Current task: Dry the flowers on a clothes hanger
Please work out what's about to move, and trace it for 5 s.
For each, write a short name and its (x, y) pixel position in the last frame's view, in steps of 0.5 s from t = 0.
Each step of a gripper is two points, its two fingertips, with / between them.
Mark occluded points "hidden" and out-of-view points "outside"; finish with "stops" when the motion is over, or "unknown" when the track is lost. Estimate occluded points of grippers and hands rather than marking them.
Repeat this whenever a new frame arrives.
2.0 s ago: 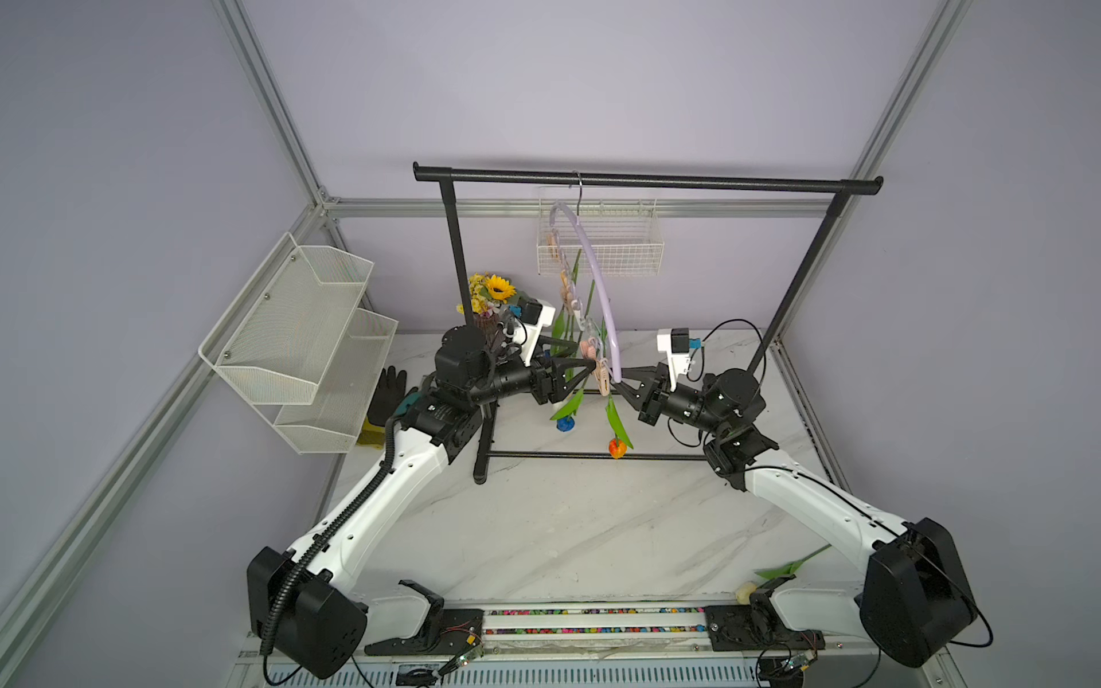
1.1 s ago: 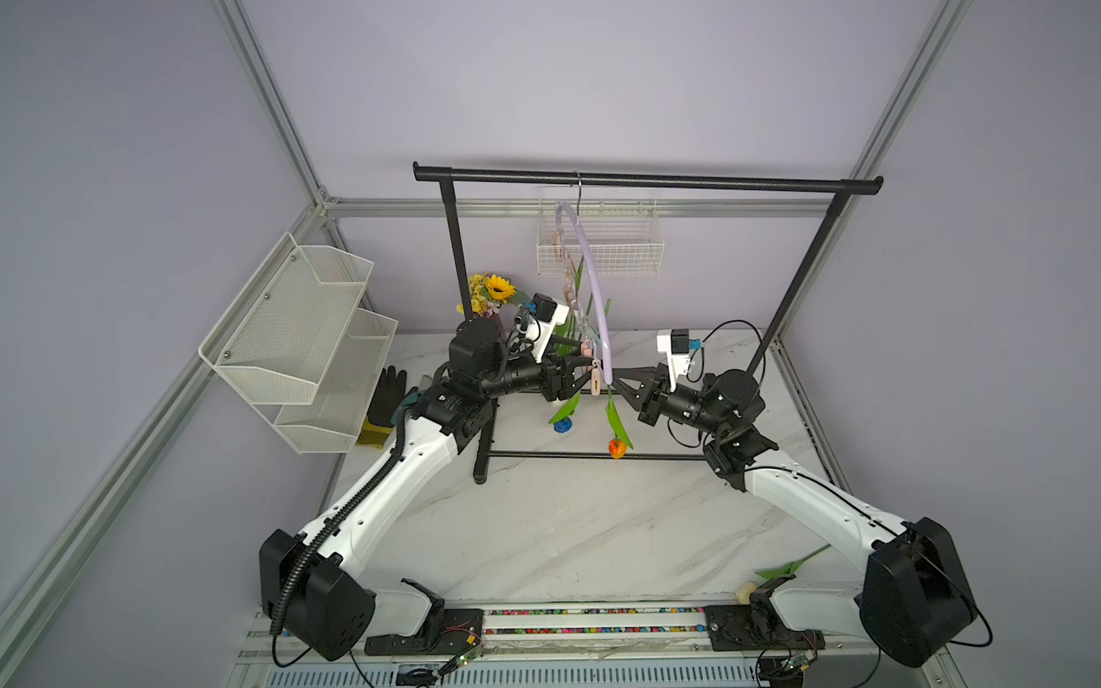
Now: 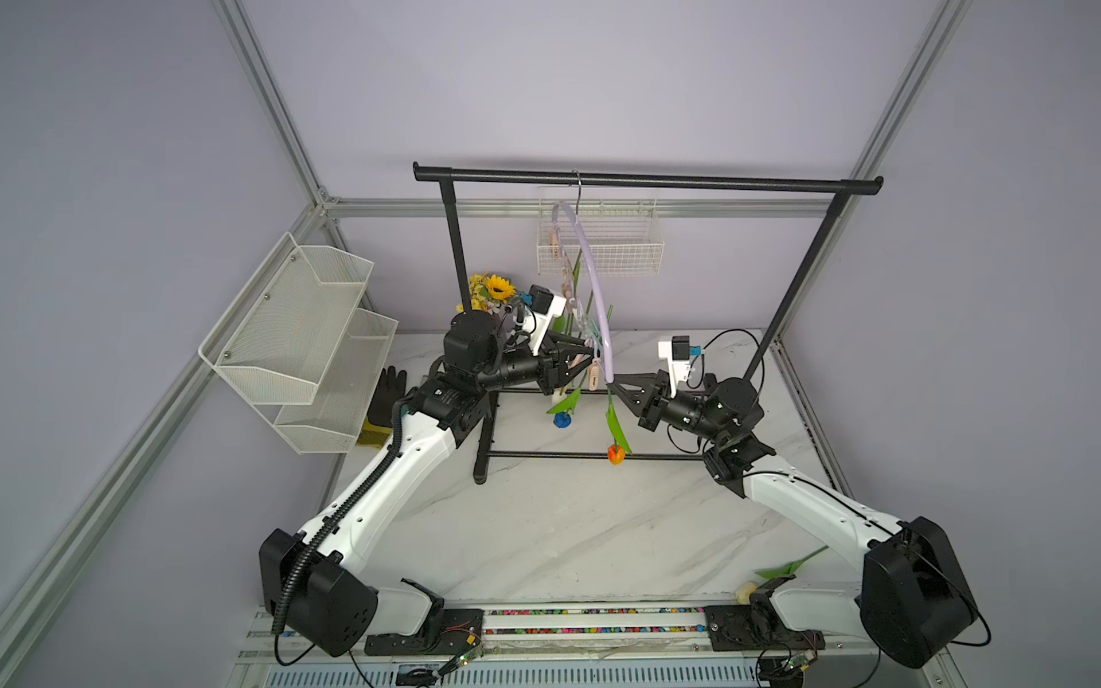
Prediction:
lilac clothes hanger with pegs: (583, 294) (587, 296) (583, 294) (582, 291) (577, 286) (574, 281) (573, 280) (575, 282) (569, 282) stops
orange tulip: (614, 397) (616, 406) (616, 399) (615, 401) (608, 412) (596, 417) (594, 417) (595, 415) (597, 415) (587, 396) (579, 393)
left gripper: (587, 344)/(595, 356) (588, 339)/(602, 358) (588, 341)/(599, 356) (589, 341)/(597, 353) (591, 335)/(599, 346) (594, 331)/(603, 342) (595, 330)/(604, 341) (595, 330)/(606, 342) (588, 330)/(609, 349) (581, 329)/(607, 349) (562, 348)/(583, 354)
right gripper: (609, 378)/(607, 387) (612, 384)/(611, 392) (612, 378)/(611, 387) (611, 379)/(610, 387) (606, 388)/(605, 395) (597, 394)/(596, 400) (595, 394)/(594, 399) (597, 392)/(595, 397) (599, 390)/(597, 397) (602, 389)/(594, 397) (654, 387)/(648, 399)

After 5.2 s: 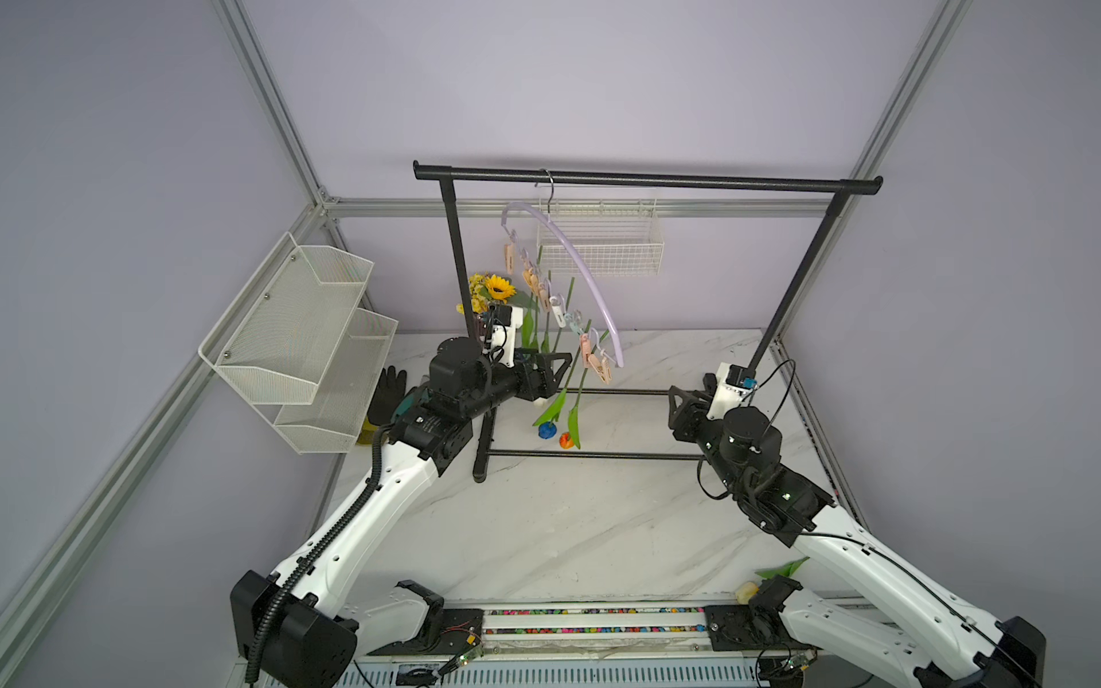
yellow tulip: (779, 574) (779, 574) (779, 574) (778, 569) (769, 545) (760, 527) (759, 497) (747, 450) (698, 421) (634, 402) (617, 405)
left gripper: (554, 356)/(573, 356) (552, 382)/(569, 385) (551, 396)/(568, 400) (552, 397)/(569, 402) (552, 394)/(569, 398) (552, 392)/(569, 395) (550, 391)/(569, 393) (539, 368)/(565, 376) (539, 351)/(565, 371) (549, 350)/(571, 381) (563, 358)/(578, 384)
right gripper: (674, 387)/(669, 399) (739, 446)/(743, 467) (780, 516)/(799, 541) (790, 522)/(810, 552) (795, 524)/(808, 541) (796, 525)/(804, 531) (793, 479)/(795, 486) (781, 415)/(779, 421) (721, 380)/(718, 387) (637, 363)/(635, 370) (617, 369)/(615, 376)

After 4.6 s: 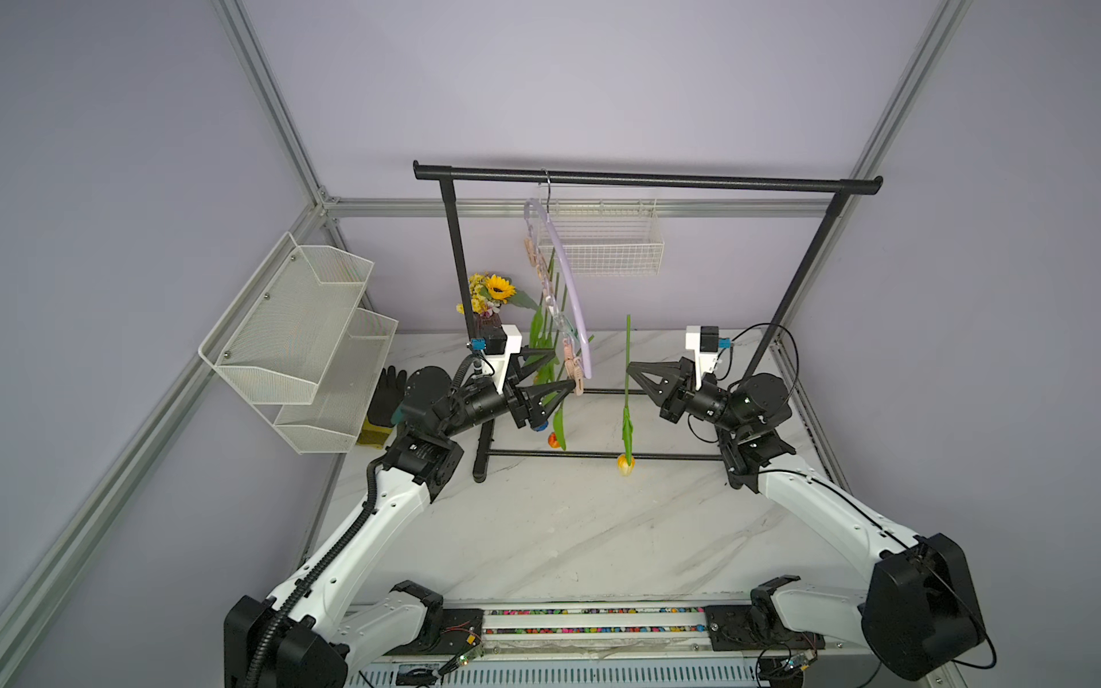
yellow tulip: (626, 401) (615, 406) (606, 411) (600, 414) (597, 413) (598, 417) (598, 421) (593, 422) (584, 420) (578, 412) (577, 411)
blue tulip: (552, 368) (557, 367) (556, 367) (556, 367) (558, 366) (561, 364) (563, 362) stops
left gripper: (554, 351)/(575, 384) (566, 360)/(578, 384) (574, 362)/(585, 384) (577, 357)/(590, 382) (580, 358)/(593, 380) (581, 359)/(593, 376) (583, 359)/(592, 372) (585, 357)/(594, 367) (589, 354)/(599, 363) stops
right gripper: (628, 363)/(626, 370) (614, 371)/(612, 378) (604, 377)/(603, 384) (597, 380)/(597, 387) (595, 380)/(595, 387) (598, 385)/(597, 391) (601, 390)/(599, 396) (597, 396)/(595, 401) (588, 402)/(587, 407) (583, 399)/(582, 405) (583, 392)/(580, 399)

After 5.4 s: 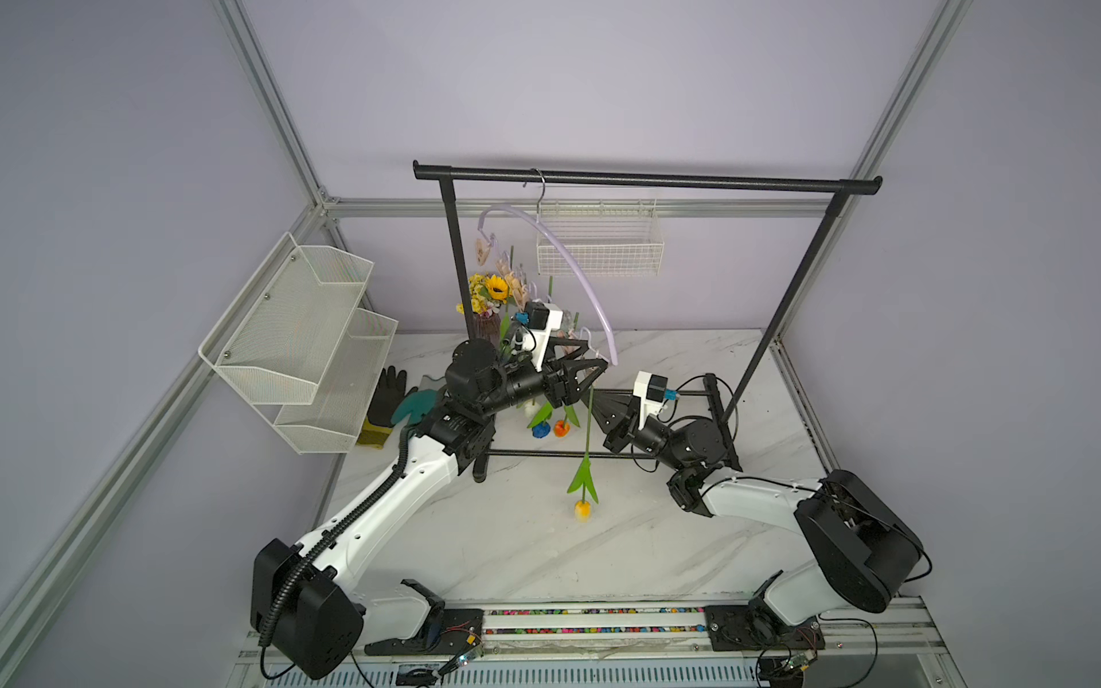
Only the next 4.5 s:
orange tulip: (569, 375) (564, 383) (558, 391) (559, 392) (580, 373) (574, 378) (573, 377) (559, 383) stops
yellow tulip: (587, 452) (584, 449) (582, 445) (584, 433) (602, 400) (601, 417) (590, 413) (575, 422) (556, 426) (556, 420)
left gripper: (588, 344)/(609, 363) (571, 354)/(590, 365) (553, 364)/(571, 368) (529, 373)/(546, 372) (486, 388)/(505, 389) (449, 427)/(481, 427) (387, 454)/(451, 444) (391, 442)/(456, 432) (402, 432)/(463, 424) (406, 425)/(466, 418)
right gripper: (590, 390)/(581, 399) (607, 384)/(597, 392) (623, 377)/(612, 386) (645, 375)/(630, 384) (684, 393)/(658, 398) (708, 406)/(686, 404) (736, 427)/(712, 428) (727, 418)/(703, 421) (724, 410)/(699, 411) (722, 408)/(698, 409)

